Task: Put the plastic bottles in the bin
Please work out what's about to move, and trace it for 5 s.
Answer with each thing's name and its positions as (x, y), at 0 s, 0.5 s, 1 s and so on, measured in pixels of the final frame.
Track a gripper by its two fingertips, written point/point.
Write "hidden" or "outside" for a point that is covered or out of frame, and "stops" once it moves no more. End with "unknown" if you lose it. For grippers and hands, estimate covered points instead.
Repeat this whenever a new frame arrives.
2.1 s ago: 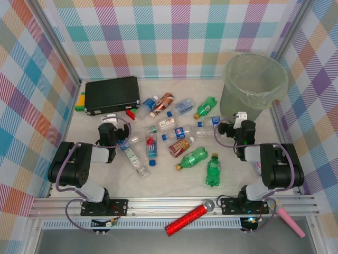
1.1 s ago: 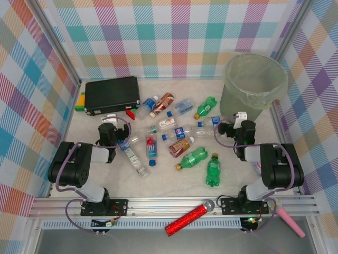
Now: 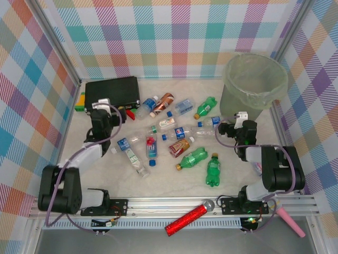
clear bottle with pale purple label: (258, 162) hidden hidden (258, 162) (257, 161) (257, 161) (253, 162) (248, 164) (247, 164) (240, 164) (235, 164)
robot's left gripper: (101, 112)/(119, 109) (92, 110)/(110, 101) (121, 124)/(139, 119) (146, 129)/(165, 132) (143, 131)/(163, 135) stops
robot's right gripper: (223, 122)/(240, 122) (238, 111)/(254, 120) (232, 120)/(247, 131) (232, 132)/(248, 143) (251, 142)/(265, 157) (254, 142)/(264, 159) (249, 143)/(258, 160) (246, 144)/(255, 161) (250, 151)/(260, 168) (241, 151)/(248, 169) (227, 153)/(240, 167)

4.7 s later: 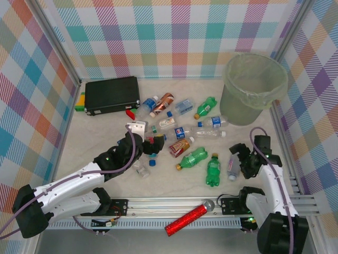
clear bottle with pale purple label: (235, 164) (235, 164) (235, 164) (233, 164) (233, 157) (240, 137) (249, 115) hidden hidden hidden hidden
robot's left gripper: (141, 132)/(160, 136) (143, 133)/(162, 137) (150, 136)/(167, 141) (151, 136)/(168, 142) (151, 136)/(168, 142) (149, 135)/(167, 141) (149, 135)/(166, 140) (148, 135)/(166, 140) (148, 134)/(166, 139) (149, 135)/(167, 140) (152, 134)/(169, 141)
robot's right gripper: (232, 152)/(242, 169) (229, 149)/(244, 162) (229, 151)/(243, 158) (229, 154)/(240, 159) (232, 148)/(240, 152) (240, 123)/(249, 128) (251, 99)/(261, 104) (265, 70)/(276, 74) (267, 40)/(279, 44) (251, 57)/(263, 61) (241, 65)/(263, 69)

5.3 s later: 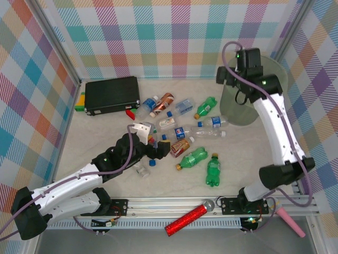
green bottle with yellow cap: (213, 170) (213, 170) (213, 170) (213, 170) (213, 170) (213, 166) (219, 142) (232, 98) (245, 61) (261, 56) hidden
robot's left gripper: (153, 135)/(169, 142) (156, 137)/(172, 144) (156, 137)/(172, 144) (157, 138)/(173, 145) (160, 138)/(175, 146) (160, 138)/(175, 146) (158, 138)/(174, 146) (156, 138)/(172, 145) (156, 137)/(171, 144) (148, 135)/(164, 141) (147, 135)/(163, 141)
robot's right gripper: (224, 74)/(247, 76) (219, 125)/(240, 129) (208, 159)/(229, 164) (204, 168)/(221, 173) (206, 172)/(219, 175) (207, 172)/(216, 174) (211, 145)/(221, 148) (234, 101)/(246, 102) (240, 63)/(253, 63) (254, 60)/(265, 62) (244, 71)/(265, 74)

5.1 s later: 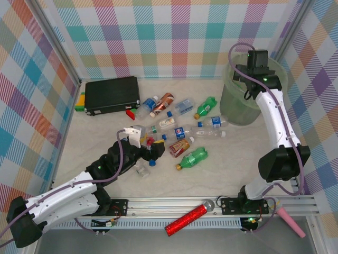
clear bottle with white label: (136, 161) (136, 161) (136, 161) (136, 161) (136, 161) (136, 161) (136, 161) (136, 161) (135, 156) (149, 148) (163, 140)
robot's left gripper: (147, 135)/(163, 141) (144, 134)/(162, 139) (132, 136)/(151, 135) (119, 153)/(137, 145) (117, 165)/(135, 155) (123, 171)/(140, 162) (131, 173)/(145, 167) (133, 174)/(144, 169) (136, 168)/(143, 166) (144, 154)/(151, 156) (162, 148)/(169, 151)
robot's right gripper: (243, 71)/(265, 75) (235, 85)/(259, 88) (209, 117)/(229, 116) (199, 123)/(217, 121) (202, 125)/(219, 125) (203, 125)/(220, 125) (203, 125)/(219, 126) (203, 125)/(219, 125) (201, 123)/(217, 125) (184, 123)/(193, 124) (170, 133)/(178, 134)

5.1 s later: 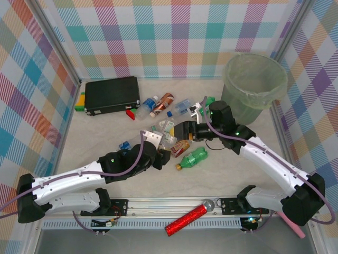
clear bottle with white label: (166, 138) (170, 137) (175, 135) (181, 133) (201, 110) (228, 79) hidden hidden hidden (248, 92) (248, 92)
robot's left gripper: (163, 149)/(169, 151) (169, 148)/(175, 151) (172, 149)/(178, 152) (165, 144)/(182, 153) (146, 142)/(164, 149) (138, 147)/(154, 154) (127, 153)/(142, 159) (122, 155)/(138, 160) (124, 154)/(143, 155) (123, 149)/(144, 149) (110, 150)/(131, 146)
robot's right gripper: (170, 133)/(178, 135) (173, 130)/(184, 131) (172, 130)/(178, 131) (178, 124)/(186, 125) (196, 98)/(206, 99) (228, 61)/(243, 63) (246, 42)/(260, 45) (231, 63)/(252, 65) (214, 65)/(237, 66) (196, 110)/(216, 109) (188, 128)/(205, 126)

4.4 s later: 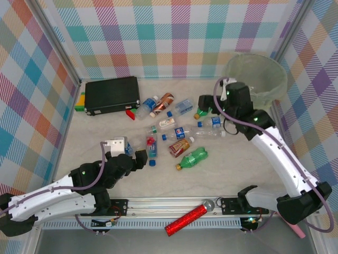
clear bottle with blue label and white cap: (129, 147) (130, 147) (130, 147) (131, 148) (134, 148) (136, 146) (134, 144) (134, 144) (133, 141) (137, 134) (154, 126)
robot's left gripper: (123, 151)/(143, 151) (113, 150)/(135, 148) (113, 146)/(132, 140) (117, 141)/(134, 135) (121, 151)/(137, 143) (130, 160)/(146, 153) (129, 160)/(141, 155) (131, 162)/(140, 158) (130, 162)/(134, 161) (133, 153)/(137, 152) (147, 144)/(151, 145)
robot's right gripper: (202, 99)/(223, 100) (189, 128)/(206, 126) (192, 127)/(208, 125) (191, 128)/(207, 127) (189, 129)/(205, 128) (189, 129)/(205, 128) (189, 129)/(205, 129) (189, 129)/(205, 129) (189, 130)/(205, 129) (187, 129)/(202, 129) (175, 122)/(186, 121)

